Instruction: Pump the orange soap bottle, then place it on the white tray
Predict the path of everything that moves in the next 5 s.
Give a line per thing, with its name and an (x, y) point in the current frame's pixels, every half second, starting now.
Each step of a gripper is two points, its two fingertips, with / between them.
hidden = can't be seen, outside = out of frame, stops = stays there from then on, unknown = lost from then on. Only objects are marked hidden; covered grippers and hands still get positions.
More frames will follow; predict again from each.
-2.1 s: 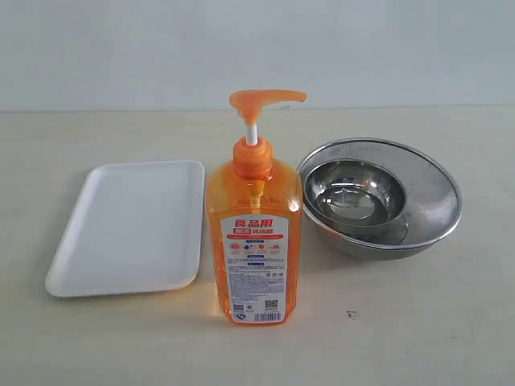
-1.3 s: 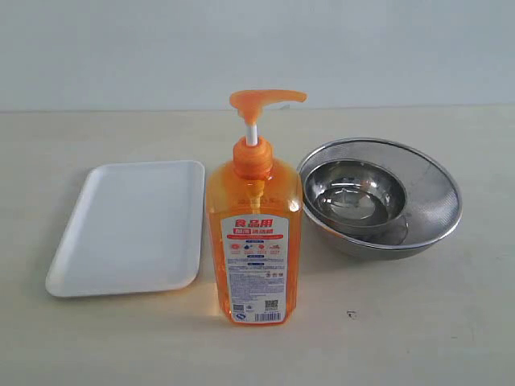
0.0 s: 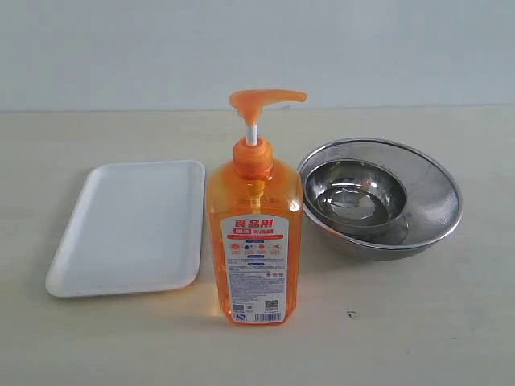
robot's left gripper: outside outside outside outside outside outside outside outside (63, 135)/(66, 137) (109, 180)/(111, 182) (133, 212)/(135, 215)

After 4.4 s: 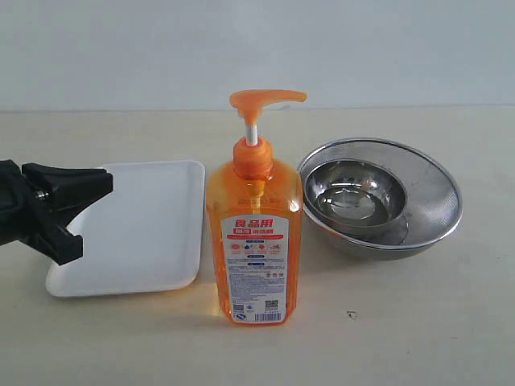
robot's left gripper: (106, 178)/(109, 180) (128, 207)/(130, 209) (134, 242)/(135, 245) (135, 238)/(136, 241) (154, 252)/(155, 255) (154, 219)/(164, 256) (150, 194)/(170, 264) (146, 176)/(170, 259) (134, 156)/(168, 230) (163, 155)/(176, 223) (182, 194)/(177, 253)

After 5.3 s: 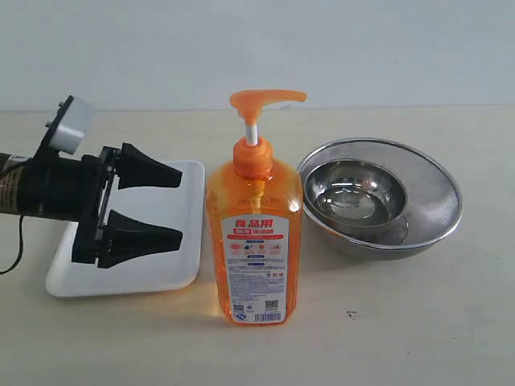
robot's left gripper: (184, 180)/(183, 239) (211, 193)/(206, 260) (245, 177)/(249, 250) (251, 193)/(257, 263) (266, 201)/(275, 276) (264, 195)/(276, 268) (276, 200)/(289, 277) stops

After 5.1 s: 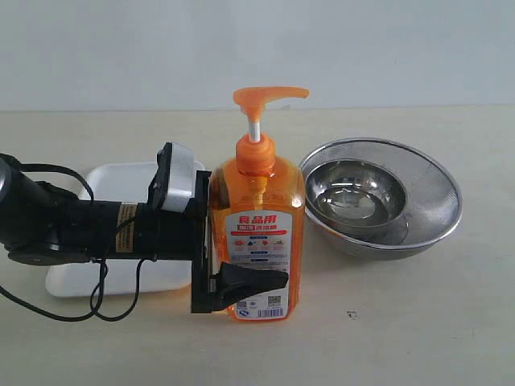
orange soap pump bottle: (257, 220) (259, 220) (263, 222) (264, 223) (264, 222) (264, 221) (263, 215) (260, 192) (248, 169) (236, 147) (234, 142)
robot's left gripper: (277, 201)/(289, 278) (277, 201)/(289, 277) (279, 210)/(287, 264) (279, 211)/(287, 264) (279, 210)/(287, 264) (278, 210)/(287, 262) (276, 206)/(285, 258) (275, 181)/(286, 232) (258, 162)/(273, 215) (241, 142)/(266, 183) (237, 133)/(277, 162)

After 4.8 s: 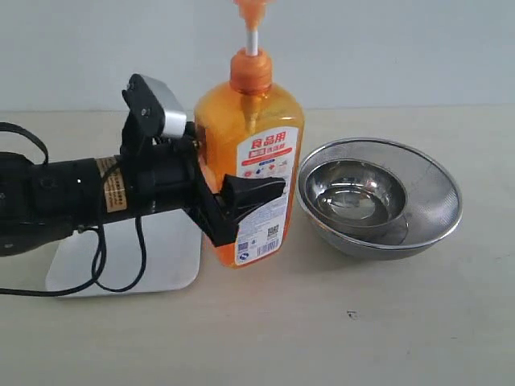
orange soap pump bottle: (249, 150) (211, 132) (229, 135) (239, 141) (232, 139) (235, 137) (237, 137) (252, 142) (257, 149) (260, 149) (264, 149)
robot's left gripper: (249, 144)/(280, 181) (187, 124)/(237, 136) (234, 127)/(278, 162) (240, 129)/(283, 167) (215, 124)/(263, 147) (210, 116)/(261, 134) (213, 125)/(264, 143) (227, 120)/(276, 140) (231, 127)/(278, 148) (239, 123)/(286, 142) (240, 132)/(286, 151)

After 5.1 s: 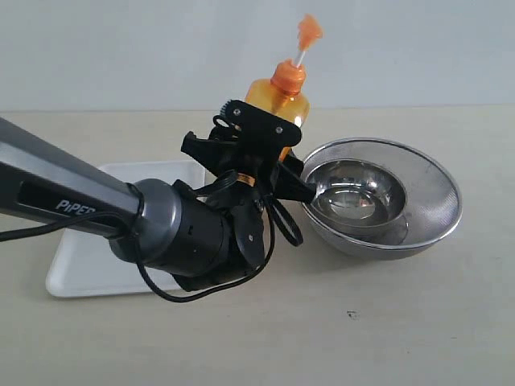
robot's right gripper: outside outside outside outside outside outside (444, 35)/(444, 35) (400, 10)/(400, 10) outside outside outside

